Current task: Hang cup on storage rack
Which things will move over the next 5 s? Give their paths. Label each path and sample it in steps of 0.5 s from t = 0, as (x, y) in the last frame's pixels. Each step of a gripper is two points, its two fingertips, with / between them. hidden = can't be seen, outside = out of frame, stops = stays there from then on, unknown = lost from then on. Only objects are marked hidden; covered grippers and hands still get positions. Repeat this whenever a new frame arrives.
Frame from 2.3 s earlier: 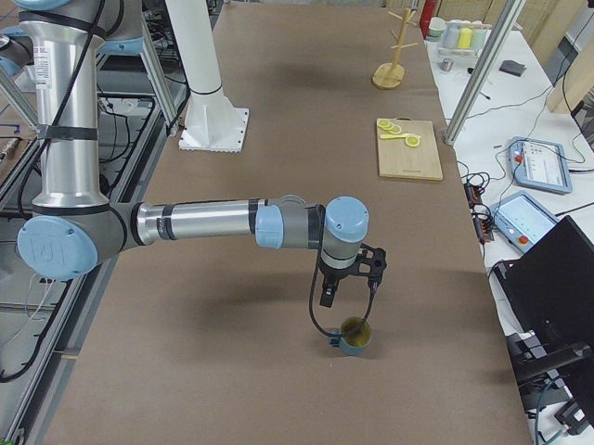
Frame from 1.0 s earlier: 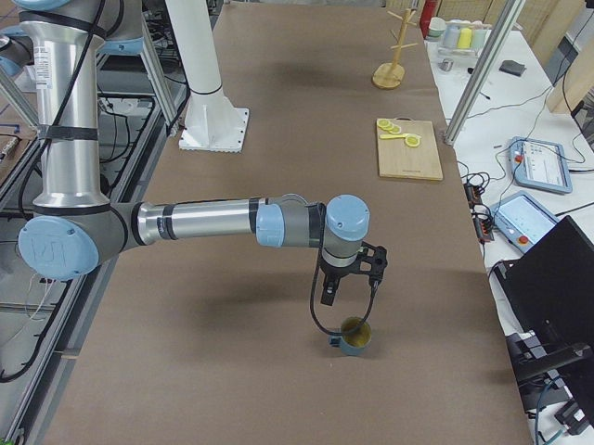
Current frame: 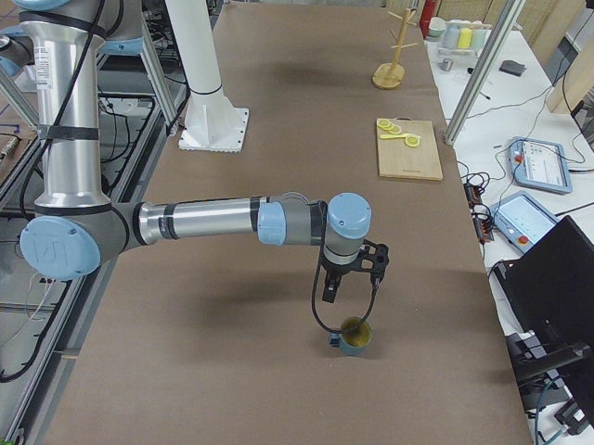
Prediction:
blue cup with yellow inside: (354, 337) (354, 337) (354, 337) (354, 337) (354, 337) (354, 337) (362, 326) (373, 302) (373, 249) (373, 195) (364, 151)
robot's right gripper: (337, 265)/(329, 296) (343, 284)/(341, 316) (355, 309)/(357, 342) (358, 326)/(362, 360) (356, 330)/(359, 363) (354, 332)/(357, 358) (354, 345)/(354, 347) (381, 312)/(382, 313) (400, 241)/(399, 242) (378, 182)/(377, 183) (354, 141)/(353, 141)

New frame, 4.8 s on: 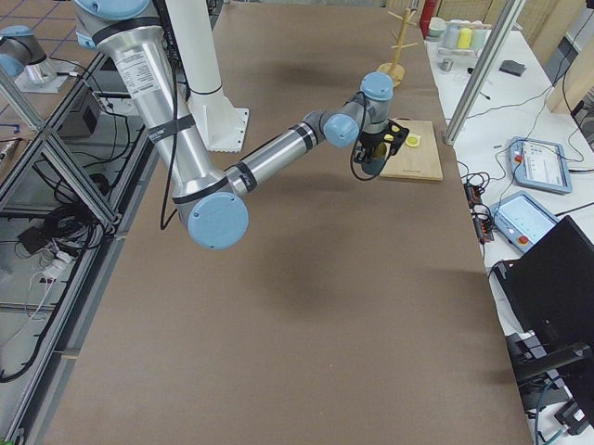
blue cup with yellow inside: (373, 159) (347, 133) (335, 122) (333, 122) (331, 122) stops
robot's left gripper: outside outside outside outside outside outside outside outside (361, 3)/(352, 7) (357, 41)/(345, 47) (339, 77)/(326, 87)
robot's right gripper: (362, 152)/(362, 153) (339, 126)/(338, 127) (325, 120)/(325, 120) (324, 118)/(323, 118) (324, 121)/(323, 121) (322, 121)/(321, 122) (335, 108)/(320, 116) (352, 115)/(335, 127) (362, 138)/(347, 152) (366, 161)/(352, 176) (369, 168)/(357, 185)

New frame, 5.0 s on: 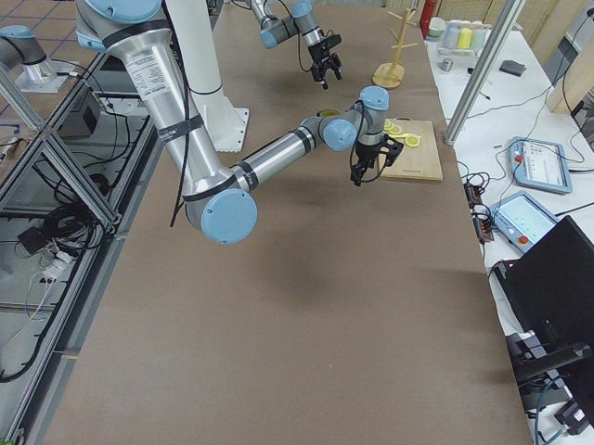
blue cup with yellow inside: (328, 125) (328, 125) (328, 125) (328, 125) (328, 125) (328, 125) (336, 118) (357, 96) (378, 74) (397, 57) (412, 41)
robot's left gripper: (340, 77)/(327, 86) (325, 96)/(312, 105) (318, 108)/(305, 117) (318, 114)/(305, 123) (320, 117)/(310, 125) (325, 115)/(316, 122) (323, 117)/(321, 120) (333, 104)/(331, 106) (363, 74)/(362, 75) (384, 57)/(385, 57) (401, 42)/(403, 40)
robot's right gripper: (369, 168)/(357, 184) (375, 170)/(363, 188) (375, 170)/(364, 187) (376, 168)/(365, 185) (377, 166)/(366, 183) (377, 166)/(366, 183) (377, 164)/(366, 182) (377, 161)/(366, 178) (378, 155)/(368, 173) (378, 152)/(367, 170) (377, 146)/(367, 164)

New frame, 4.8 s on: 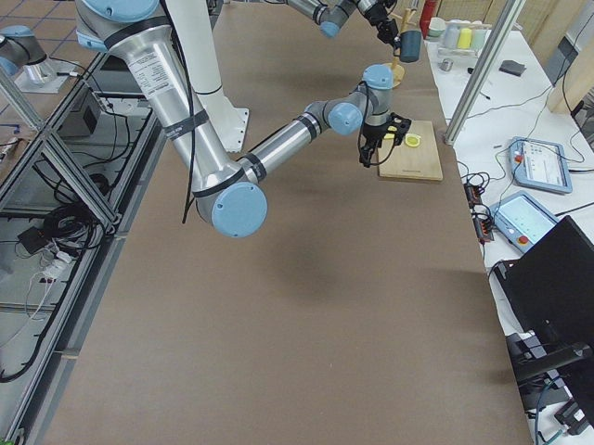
blue cup with yellow inside: (409, 45) (416, 31) (423, 17) (419, 18) (416, 20) (415, 23) (415, 25) (413, 26) stops
robot's left gripper: (396, 48)/(397, 46) (409, 30)/(411, 26) (414, 18)/(416, 13) (411, 17)/(414, 12) (406, 20)/(409, 15) (406, 23)/(408, 18) (407, 26)/(409, 21) (406, 26)/(408, 21) (402, 25)/(404, 20) stops

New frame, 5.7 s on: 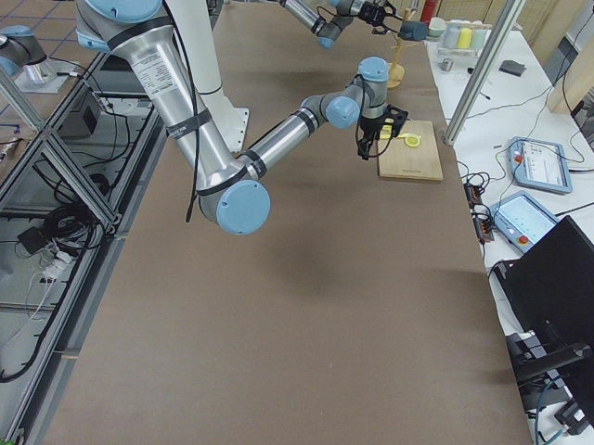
robot's left gripper: (398, 27)/(401, 20) (392, 32)/(402, 11) (390, 18)/outside outside outside outside outside outside outside outside outside
robot's right gripper: (375, 141)/(365, 159) (376, 139)/(366, 157) (376, 137)/(366, 156) (374, 140)/(365, 159) (377, 156)/(369, 175) (379, 184)/(373, 204) (374, 215)/(372, 238) (364, 247)/(365, 274) (344, 277)/(348, 307) (328, 291)/(331, 322) (331, 285)/(331, 317)

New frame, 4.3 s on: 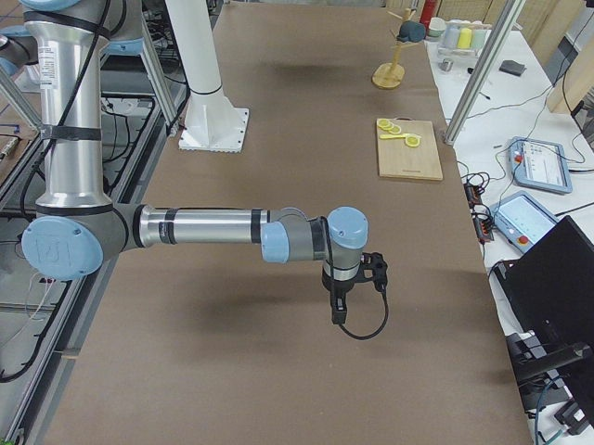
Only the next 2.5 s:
robot's right gripper: (333, 288)/(336, 319) (328, 290)/(329, 322) (334, 281)/(333, 313) (339, 277)/(336, 308) (345, 269)/(341, 300) (346, 264)/(344, 295)

